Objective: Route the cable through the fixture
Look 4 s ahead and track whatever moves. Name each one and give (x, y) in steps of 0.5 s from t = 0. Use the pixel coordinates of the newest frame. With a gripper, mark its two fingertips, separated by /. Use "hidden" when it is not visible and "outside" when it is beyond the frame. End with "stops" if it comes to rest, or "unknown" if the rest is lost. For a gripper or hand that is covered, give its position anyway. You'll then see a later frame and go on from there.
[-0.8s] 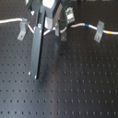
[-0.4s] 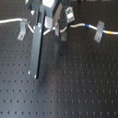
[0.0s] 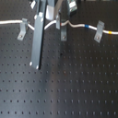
white cable with colored bands: (60, 24) (60, 21) (59, 21) (60, 23) (59, 24) (59, 23) (59, 23) (59, 24) (59, 25)
robot gripper: (58, 29)/(60, 26) (58, 25)/(60, 23) (57, 25)/(59, 23) (57, 27)/(58, 25) (55, 28)/(57, 27) (54, 28)/(56, 27) (53, 27)/(55, 27) (54, 28)/(56, 27) (55, 29)/(57, 28)

